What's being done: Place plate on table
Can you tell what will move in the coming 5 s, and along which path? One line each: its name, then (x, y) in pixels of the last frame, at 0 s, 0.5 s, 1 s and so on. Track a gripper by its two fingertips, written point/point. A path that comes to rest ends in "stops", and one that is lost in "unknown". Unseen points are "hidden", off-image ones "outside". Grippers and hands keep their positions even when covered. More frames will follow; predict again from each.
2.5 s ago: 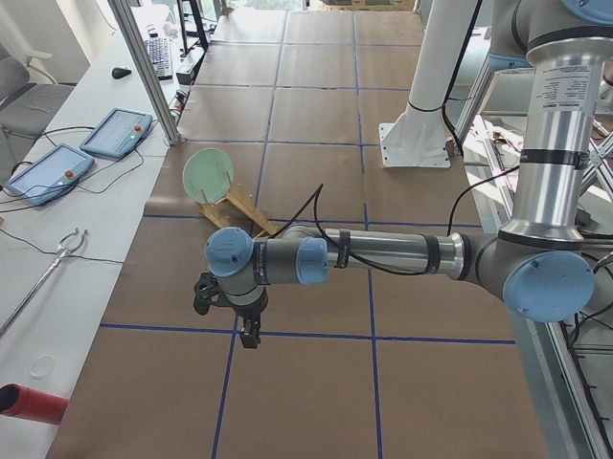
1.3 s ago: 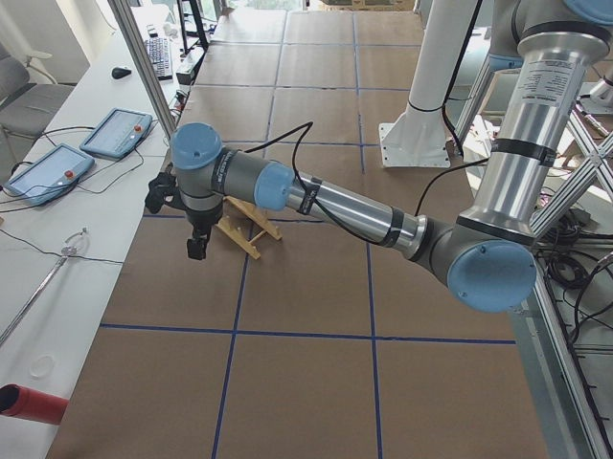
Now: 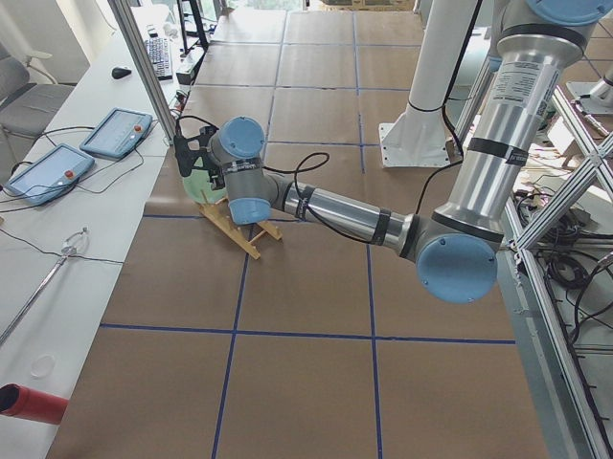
light green plate: (208, 176) (208, 176) (208, 176) (208, 176) (208, 176) (208, 176) (208, 176) (208, 176) (208, 176) (198, 175) (191, 168)
robot's left gripper: (211, 177)/(203, 146) (219, 172)/(209, 143) (225, 164)/(216, 137) (221, 165)/(213, 140) (216, 163)/(209, 144) (210, 161)/(205, 147) (207, 161)/(202, 147) (206, 159)/(202, 149) (202, 154)/(201, 153) (192, 150)/(192, 149) (187, 142)/(186, 141)

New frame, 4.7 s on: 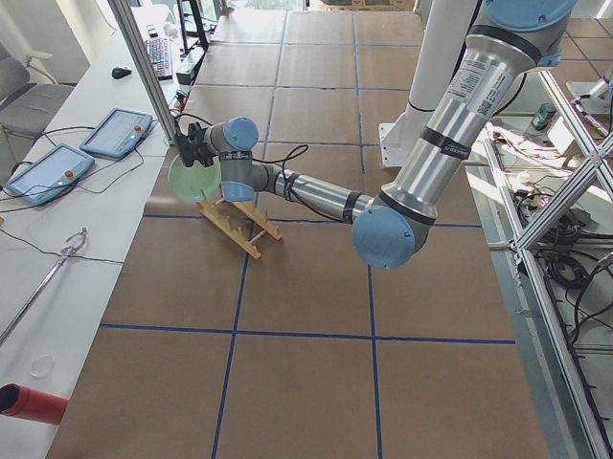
light green plate: (194, 175) (189, 165) (200, 140) (214, 112) (244, 118) (276, 129) (282, 142) (285, 156) (289, 169) stops
robot's left gripper: (190, 149)/(190, 148) (185, 137)/(184, 136) (189, 112)/(189, 112) (206, 81)/(205, 80) (245, 80)/(245, 79) (280, 106)/(280, 106) (292, 133)/(293, 133) (301, 149)/(301, 149) (299, 145)/(307, 140) (292, 134)/(302, 123) (257, 130)/(270, 116)

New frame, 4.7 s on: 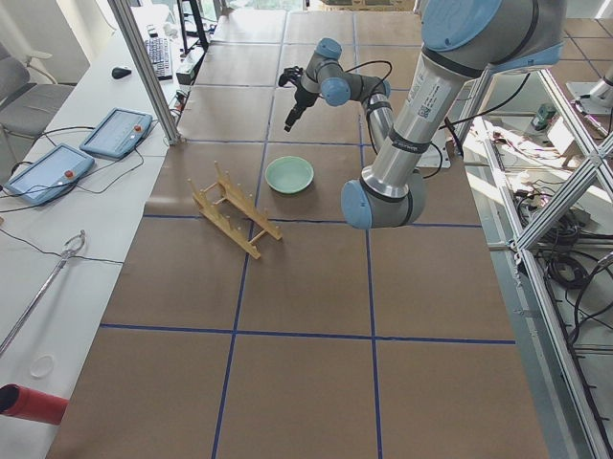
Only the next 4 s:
robot's left gripper: (283, 131)/(293, 118) (243, 137)/(258, 124) (222, 198)/(241, 181) (238, 279)/(253, 250) (263, 321)/(273, 287) (266, 330)/(271, 295) (265, 336)/(269, 301) stops

